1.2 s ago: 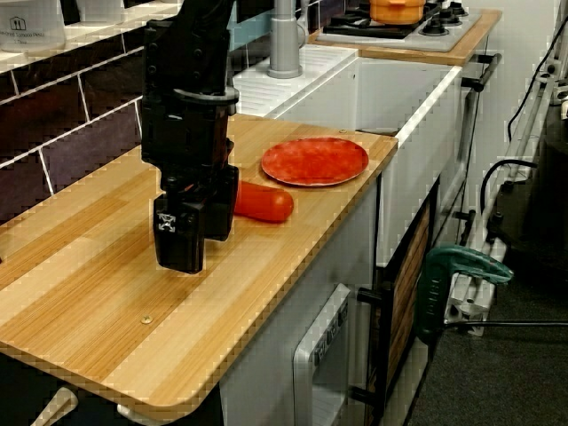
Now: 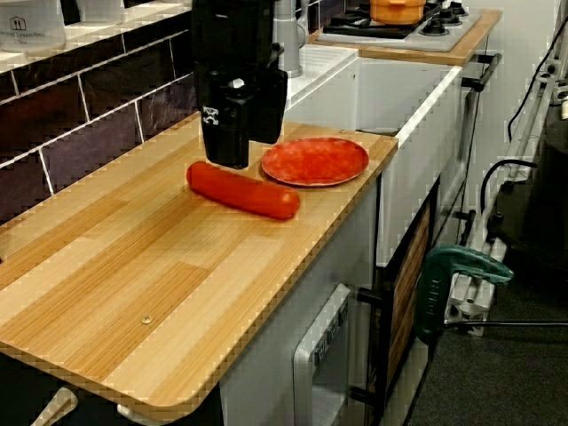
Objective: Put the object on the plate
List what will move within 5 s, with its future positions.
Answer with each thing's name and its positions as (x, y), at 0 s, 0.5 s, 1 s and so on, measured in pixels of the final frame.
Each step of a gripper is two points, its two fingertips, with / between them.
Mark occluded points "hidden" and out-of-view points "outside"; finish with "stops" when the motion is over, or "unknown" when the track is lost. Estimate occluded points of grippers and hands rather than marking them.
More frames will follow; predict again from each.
red sausage: (242, 190) (242, 190) (242, 190) (242, 176) (241, 153) (282, 115) (295, 128) (307, 142) (319, 156) stops
black robot gripper: (229, 165)/(264, 140) (234, 185)/(266, 160) (239, 206)/(269, 180) (242, 200)/(270, 176) (246, 176)/(270, 155) (285, 140)/(309, 120) (297, 150)/(322, 129) (309, 160)/(335, 139) (321, 170)/(349, 148) (317, 157)/(346, 136) (313, 144)/(343, 125)

